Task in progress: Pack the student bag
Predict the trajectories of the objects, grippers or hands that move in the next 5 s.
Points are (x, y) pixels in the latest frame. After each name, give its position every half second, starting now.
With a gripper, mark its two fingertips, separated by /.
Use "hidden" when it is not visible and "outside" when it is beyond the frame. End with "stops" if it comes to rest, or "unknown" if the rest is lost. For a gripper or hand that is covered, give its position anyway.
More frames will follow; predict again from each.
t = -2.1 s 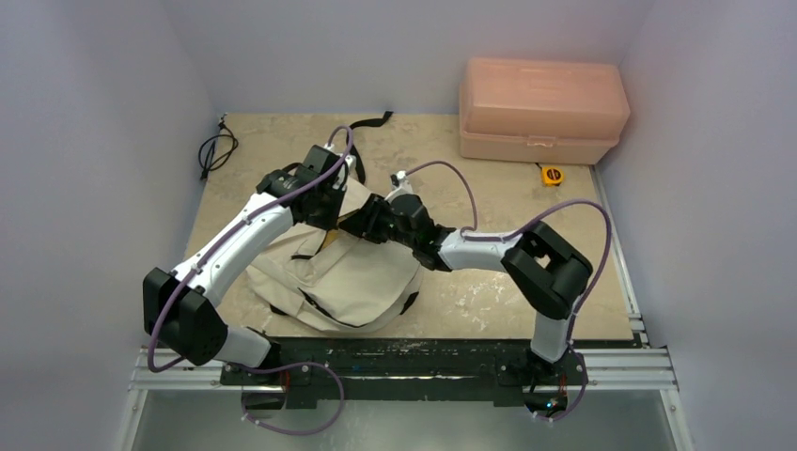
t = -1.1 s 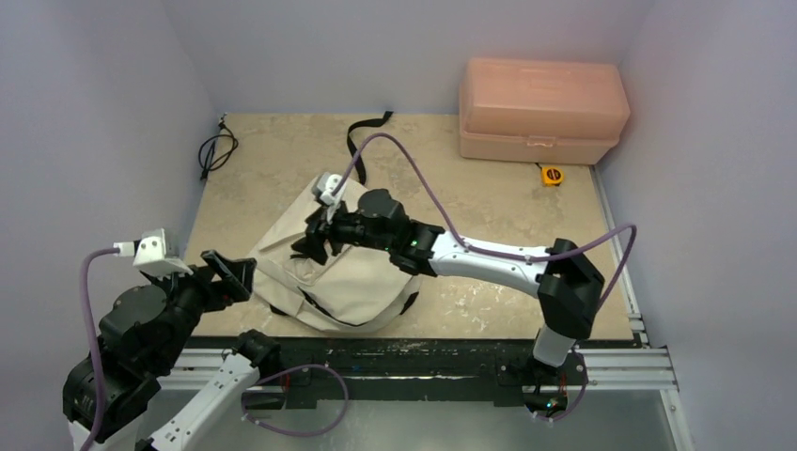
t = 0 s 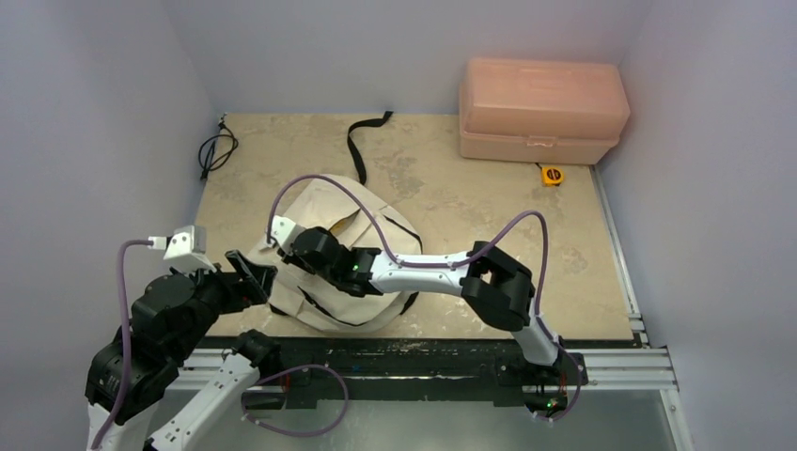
robot's left gripper: (240, 272)/(275, 266) (282, 277)/(306, 271) (302, 263)/(328, 257) (299, 270)/(321, 263) (265, 262)/(293, 253) (264, 269)/(293, 259) (278, 277)/(304, 269) (288, 277)/(313, 269) stops
robot's right gripper: (299, 248)/(304, 241) (312, 234)/(312, 233) (309, 244)/(309, 244) (316, 239)/(317, 239) (307, 245)/(319, 234) (300, 258)/(312, 245) (307, 250)/(308, 250) (310, 245)/(311, 244) (307, 239)/(316, 233) (302, 247)/(311, 239) (306, 253)/(319, 241)

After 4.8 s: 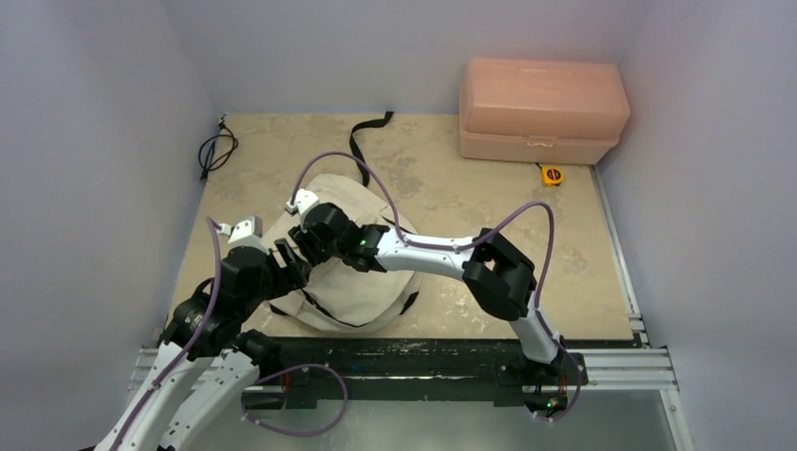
robot's left gripper: (283, 273)/(310, 265) (294, 274)/(313, 268) (303, 276)/(307, 274) (303, 276)/(306, 274) (303, 275)/(306, 274) (304, 274)/(305, 273) (303, 274)/(305, 273) (302, 273)/(304, 273) (303, 274)/(304, 273) (308, 271)/(313, 269) (317, 268)/(324, 266)
robot's right gripper: (303, 251)/(314, 240) (311, 260)/(319, 252) (318, 264)/(318, 264) (311, 255)/(316, 251) (313, 253)/(322, 247) (313, 250)/(323, 242) (322, 241)/(322, 241) (341, 214)/(341, 214) (365, 190)/(366, 189) (324, 220)/(345, 207) (323, 236)/(336, 226)

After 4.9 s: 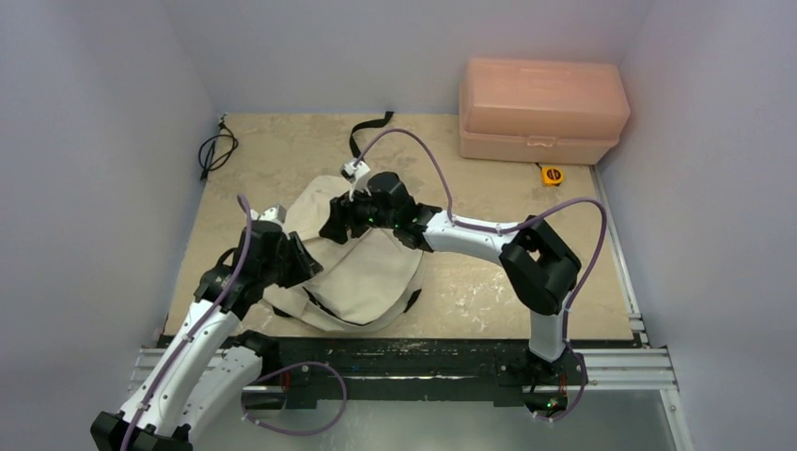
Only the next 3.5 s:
robot's left gripper: (314, 270)/(321, 267) (321, 269)/(325, 268) (320, 270)/(321, 270) (317, 270)/(318, 270) (311, 272)/(312, 271) (293, 260)/(316, 253) (260, 235)/(292, 240) (239, 223)/(273, 229)
robot's right gripper: (321, 232)/(337, 220) (329, 237)/(335, 232) (342, 226)/(342, 226) (361, 204)/(362, 204) (366, 198)/(376, 197) (392, 192)/(426, 185) (473, 199)/(514, 199) (527, 202)/(567, 207)

